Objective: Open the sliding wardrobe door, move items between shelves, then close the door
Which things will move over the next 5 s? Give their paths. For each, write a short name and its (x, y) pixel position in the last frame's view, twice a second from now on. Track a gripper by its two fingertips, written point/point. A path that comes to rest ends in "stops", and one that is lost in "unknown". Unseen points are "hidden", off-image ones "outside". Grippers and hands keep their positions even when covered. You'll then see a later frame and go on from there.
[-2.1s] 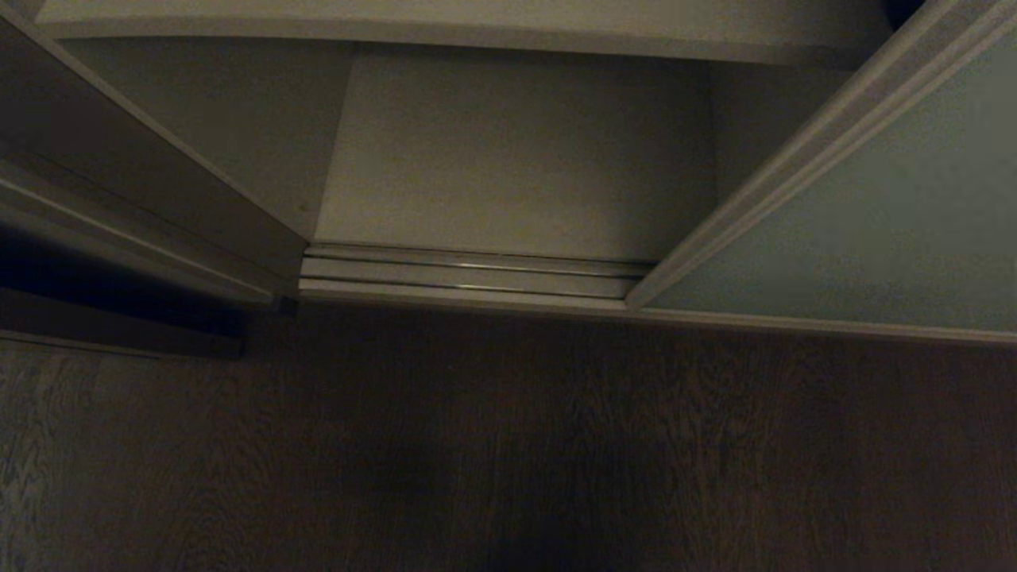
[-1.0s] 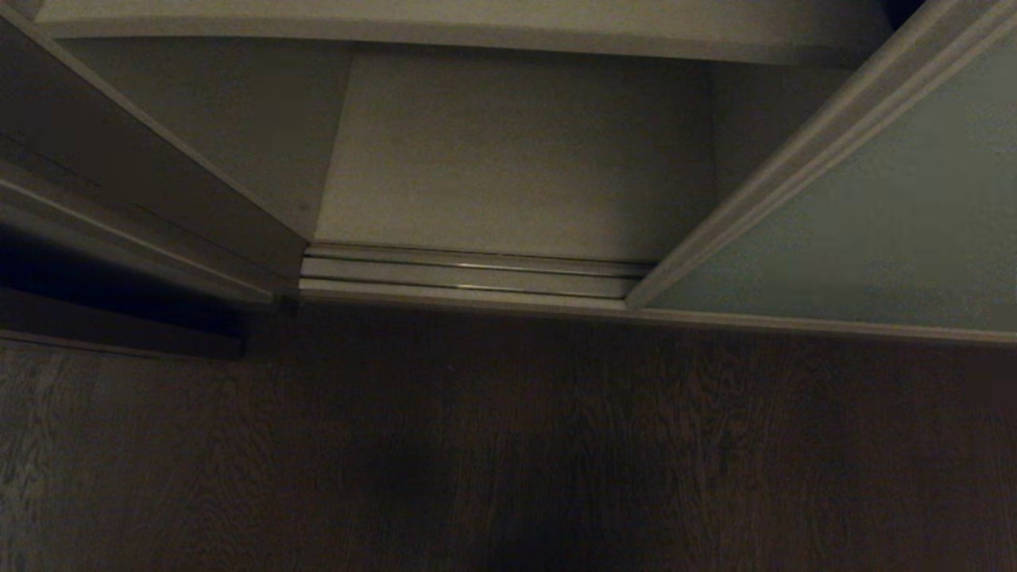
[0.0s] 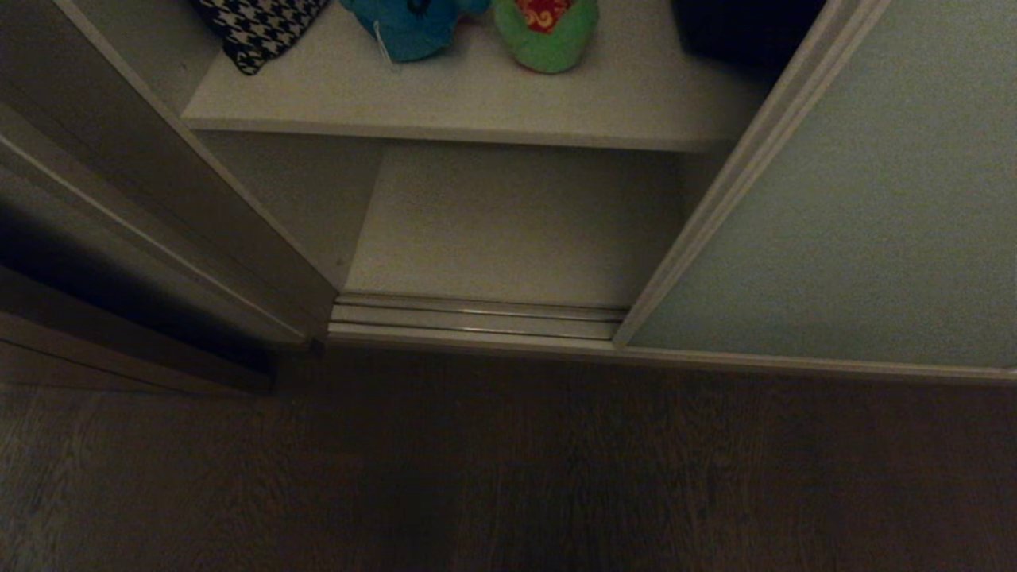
frosted green sliding wardrobe door: (864, 203) (854, 206) (849, 207) (845, 208) stops
robot's right gripper: outside outside outside outside outside outside outside (980, 53)/(980, 55) (865, 57)/(866, 58) (781, 50)/(783, 50) (760, 77)/(761, 77)

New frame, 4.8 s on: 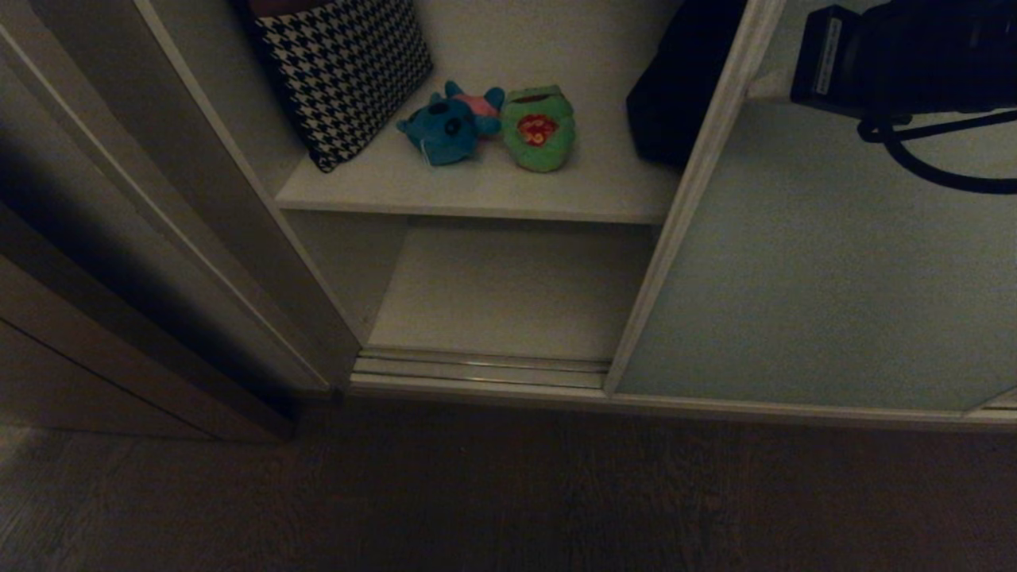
frosted green sliding wardrobe door: (841, 208) (840, 208) (836, 208) (813, 205) (785, 199) (773, 196) (760, 193) stops
robot's right gripper: (762, 67)/(764, 68) (761, 79)/(763, 79) (738, 78)/(739, 79) (655, 115)/(657, 116) (588, 135)/(589, 135) (802, 52)/(804, 52) outside stops

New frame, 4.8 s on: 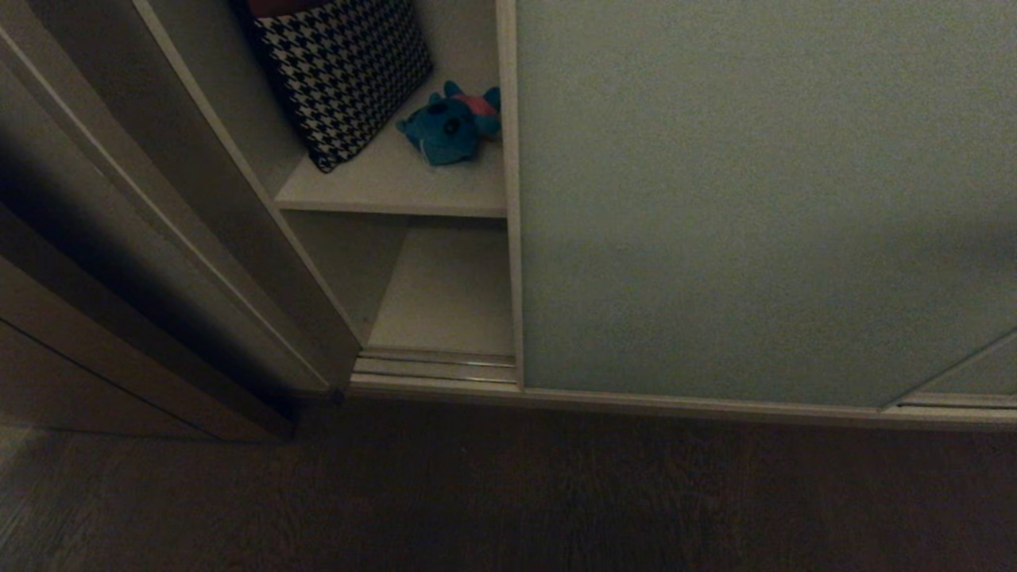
frosted green sliding wardrobe door: (753, 191) (753, 191) (753, 191) (753, 191) (753, 191) (752, 191) (750, 191) (744, 189) (724, 186) (695, 182) (665, 178)

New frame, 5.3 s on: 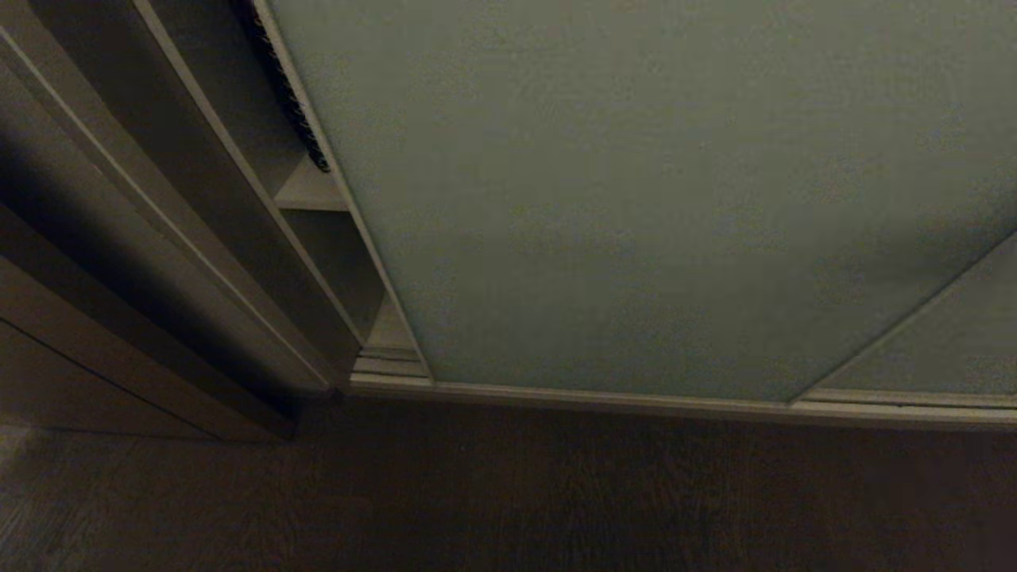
frosted green sliding wardrobe door: (648, 176) (622, 172) (606, 171) (596, 170) (597, 170) (597, 170) (593, 170) (576, 168) (558, 166) (550, 166) (559, 167)
robot's right gripper: outside outside outside outside outside outside outside (989, 175)/(990, 176) (951, 175)/(952, 176) (972, 166)/(973, 167) (992, 162)/(993, 162)

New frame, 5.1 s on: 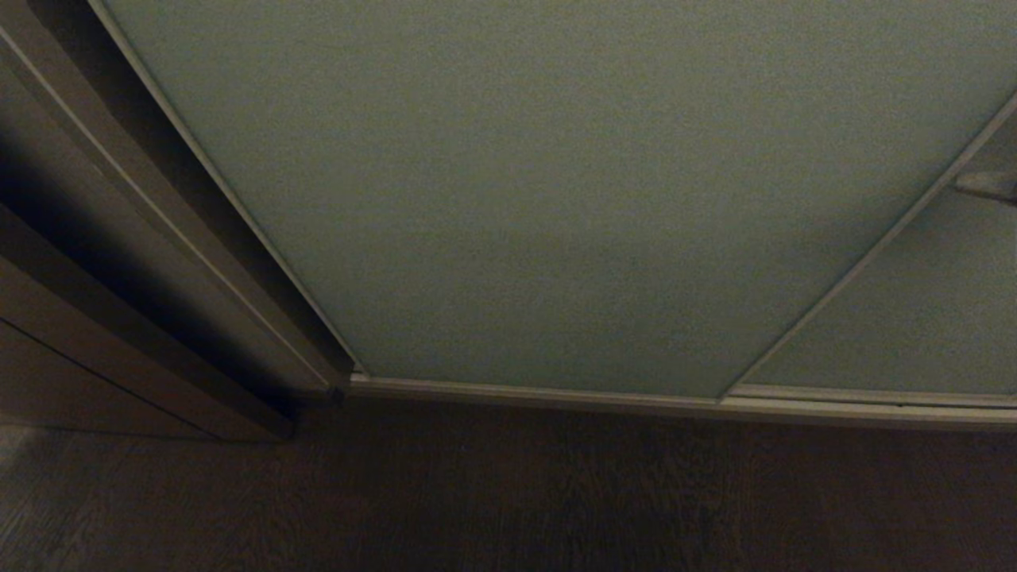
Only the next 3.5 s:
robot's right gripper: (976, 167)/(977, 168) (962, 176)/(964, 176) (963, 170)/(964, 171) (950, 168)/(951, 168) (987, 170)/(988, 170) (1007, 275)/(1008, 275) outside outside

